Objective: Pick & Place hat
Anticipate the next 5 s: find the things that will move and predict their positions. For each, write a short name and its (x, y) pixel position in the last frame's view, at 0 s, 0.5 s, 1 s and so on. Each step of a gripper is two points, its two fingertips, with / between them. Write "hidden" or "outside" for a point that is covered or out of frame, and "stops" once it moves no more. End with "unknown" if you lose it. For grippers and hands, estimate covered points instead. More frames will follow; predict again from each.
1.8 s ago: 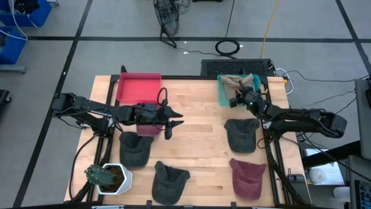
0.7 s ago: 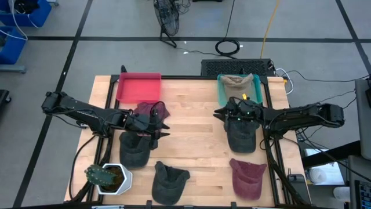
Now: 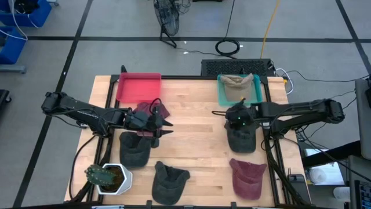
dark gray cap: (242, 135) (242, 135) (242, 136) (242, 138) (242, 138) (239, 135) (216, 129) (191, 124) stops
robot's left gripper: (174, 126)/(174, 131) (174, 127)/(174, 132) (174, 127)/(174, 132) (174, 127)/(174, 133) (173, 127)/(173, 133) (173, 125)/(173, 131) (173, 125)/(173, 131) (174, 123)/(174, 129) (176, 128)/(176, 134) (180, 132)/(180, 138) (187, 140)/(186, 145)
robot's right gripper: (227, 124)/(228, 121) (240, 137)/(242, 130) (245, 135)/(247, 128) (243, 135)/(244, 129) (242, 143)/(243, 137) (238, 138)/(239, 135) (214, 130)/(214, 130) (191, 124)/(191, 124) (188, 122)/(188, 120) (203, 128)/(204, 122) (211, 124)/(212, 120)

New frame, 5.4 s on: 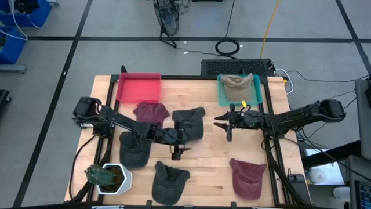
dark gray cap: (189, 124) (189, 124) (189, 124) (189, 120) (187, 116) (183, 110) (170, 98) (151, 95) (143, 93) stops
robot's left gripper: (192, 138)/(191, 149) (198, 142)/(197, 153) (192, 132)/(193, 141) (190, 127)/(190, 135) (188, 125)/(189, 129) (180, 116)/(180, 117) (166, 105)/(166, 106) (147, 100)/(147, 100) (140, 97)/(140, 97) (137, 94)/(138, 95) (138, 94)/(140, 96)

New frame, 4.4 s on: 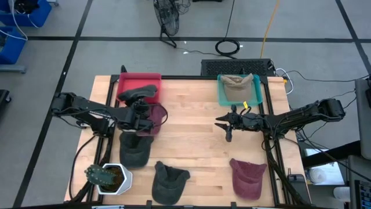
robot's left gripper: (136, 94)/(138, 95) (138, 94)/(139, 96) (138, 93)/(141, 97) (141, 96)/(145, 100) (148, 107)/(153, 111) (154, 117)/(158, 122) (148, 117)/(153, 121) (145, 116)/(150, 119) (142, 114)/(146, 118) (145, 115)/(149, 119) (145, 111)/(149, 115)
robot's right gripper: (214, 123)/(215, 119) (214, 123)/(215, 119) (214, 123)/(215, 119) (214, 123)/(215, 119) (215, 123)/(216, 119) (215, 122)/(215, 119) (214, 115)/(215, 112) (214, 114)/(215, 110) (214, 118)/(215, 115) stops

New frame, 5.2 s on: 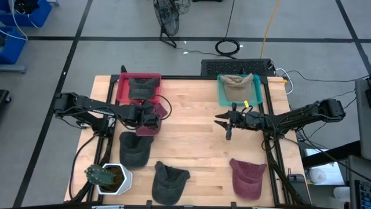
maroon cap: (151, 119) (151, 119) (150, 119) (151, 119) (153, 119) (157, 119) (167, 117) (176, 116) (182, 115) (183, 116) (185, 117)
robot's left gripper: (146, 111)/(151, 115) (146, 111)/(151, 115) (149, 116)/(156, 123) (149, 116)/(155, 122) (151, 120)/(152, 121) (164, 118)/(164, 119) (175, 115)/(175, 115) (177, 113)/(177, 113) (179, 114)/(180, 114) (183, 115)/(183, 115) (184, 115)/(185, 116)
robot's right gripper: (214, 120)/(215, 116) (214, 119)/(215, 116) (214, 117)/(215, 113) (214, 117)/(215, 113) (214, 117)/(215, 113) (214, 117)/(215, 113) (214, 129)/(213, 124) (200, 141)/(199, 135) (187, 142)/(187, 133) (188, 138)/(188, 131) (189, 133)/(190, 128)

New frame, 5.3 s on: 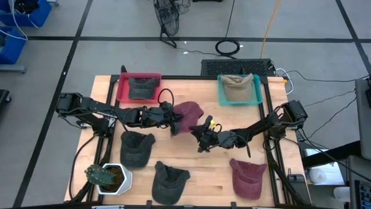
maroon cap: (185, 117) (187, 121) (198, 105) (212, 92) (225, 83) (237, 74) (239, 68) (238, 76) (238, 80) (237, 81) (236, 83)
robot's left gripper: (184, 116)/(185, 116) (184, 116)/(185, 116) (181, 117)/(181, 118) (178, 118)/(179, 119) stops
robot's right gripper: (189, 129)/(189, 127) (191, 127)/(191, 126) (204, 114)/(204, 114) (234, 85)/(234, 85) (242, 76)/(242, 76) (243, 74)/(243, 74) (247, 66)/(248, 66) (243, 77)/(244, 77) (247, 84)/(248, 83) (246, 88)/(247, 87) (242, 93)/(246, 91)

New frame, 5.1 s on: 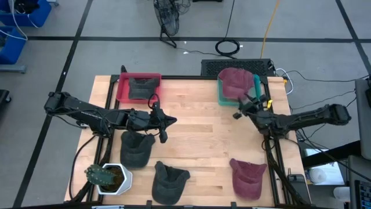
robot's left gripper: (178, 119)/(178, 120) (178, 118)/(178, 119) (178, 109)/(179, 110) (180, 108)/(180, 109) (179, 110)/(180, 111) (179, 114)/(179, 115) (179, 114)/(179, 115) (175, 116)/(175, 117) stops
robot's right gripper: (239, 96)/(244, 93) (239, 91)/(243, 89) (229, 90)/(231, 88) (228, 93)/(230, 92) (236, 94)/(237, 94) (243, 97)/(244, 97) (239, 95)/(239, 94) (243, 77)/(244, 77) (240, 87)/(240, 87) (240, 88)/(240, 88) (238, 85)/(238, 84)

